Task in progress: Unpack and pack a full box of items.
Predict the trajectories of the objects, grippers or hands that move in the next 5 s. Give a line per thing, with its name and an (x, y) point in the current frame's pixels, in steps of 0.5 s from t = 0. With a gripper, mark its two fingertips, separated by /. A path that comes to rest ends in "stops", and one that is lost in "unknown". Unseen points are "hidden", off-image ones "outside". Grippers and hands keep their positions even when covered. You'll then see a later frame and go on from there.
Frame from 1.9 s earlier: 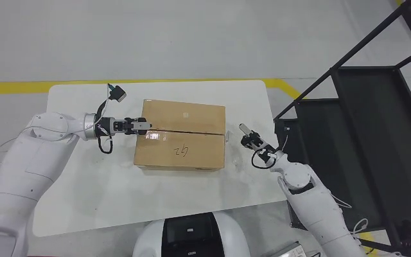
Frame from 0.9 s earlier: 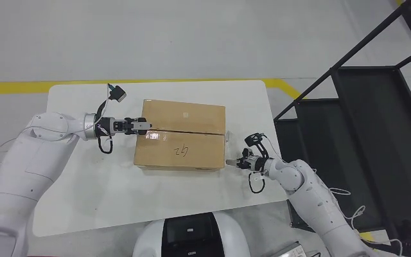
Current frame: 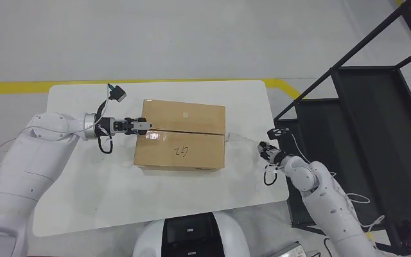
clear packing tape strip: (207, 136) (210, 136) (213, 136) (212, 136) (209, 136) (206, 136) (200, 136) (197, 136) stops
robot's right gripper: (257, 146)/(257, 146) (281, 141)/(281, 141) (278, 141)/(288, 142) (264, 146)/(289, 144) (247, 147)/(249, 159) (241, 129)/(231, 149) (244, 122)/(227, 137) (245, 125)/(227, 135) (240, 125)/(227, 131) (243, 122)/(231, 127) (242, 127)/(231, 125)

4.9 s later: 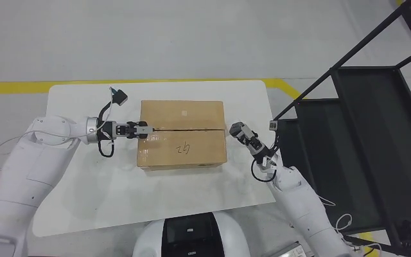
brown cardboard box: (182, 134) (182, 134) (182, 134) (179, 134) (175, 133) (175, 132) (168, 136) (167, 136) (166, 136) (165, 136) (162, 136)
clear packing tape strip: (196, 133) (195, 133) (195, 133) (193, 132) (189, 130) (188, 128) (179, 135) (173, 136) (171, 136) (169, 136) (164, 136)
robot's left gripper: (148, 130)/(153, 130) (148, 130)/(153, 131) (148, 131)/(153, 131) (147, 132)/(152, 133) (148, 132)/(153, 133) (145, 128)/(149, 127) (133, 121)/(133, 116) (126, 117)/(129, 110) (123, 115)/(123, 108) (119, 115)/(118, 108) (96, 104)/(87, 94)
robot's right gripper: (243, 126)/(233, 125) (225, 125)/(222, 124) (214, 123)/(219, 122) (204, 123)/(211, 120) (199, 122)/(211, 113) (199, 117)/(209, 111) (193, 119)/(194, 118) (180, 131)/(180, 131) (177, 132)/(178, 131) (163, 139)/(185, 126) (148, 138)/(171, 129)

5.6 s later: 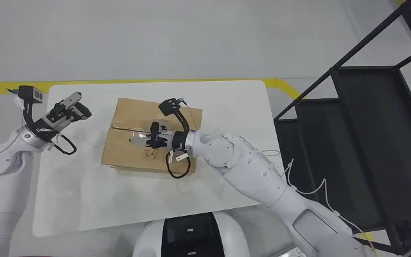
brown cardboard box: (153, 137) (153, 137) (153, 137) (156, 138) (172, 142) (190, 147) stops
clear packing tape strip: (153, 136) (153, 136) (153, 136) (156, 136) (172, 140) (191, 145) stops
robot's left gripper: (89, 105)/(78, 94) (94, 106)/(84, 95) (90, 107)/(81, 96) (108, 118)/(109, 100) (132, 126)/(138, 111) (144, 118)/(146, 104) (107, 103)/(93, 87) (103, 107)/(89, 91) (93, 109)/(76, 93) (95, 109)/(78, 93) (99, 109)/(84, 93)
robot's right gripper: (130, 141)/(153, 129) (135, 134)/(157, 127) (125, 134)/(148, 131) (139, 134)/(157, 134) (180, 138)/(191, 139) (196, 149)/(204, 151) (181, 141)/(194, 148) (161, 138)/(178, 143) (139, 136)/(161, 140) (130, 134)/(152, 136) (138, 140)/(156, 141)

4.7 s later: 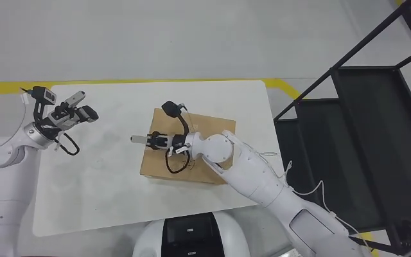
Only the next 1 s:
robot's left gripper: (97, 109)/(81, 93) (101, 105)/(86, 90) (119, 99)/(108, 86)
robot's right gripper: (131, 138)/(153, 139) (156, 140)/(167, 142) (248, 116)/(238, 119)

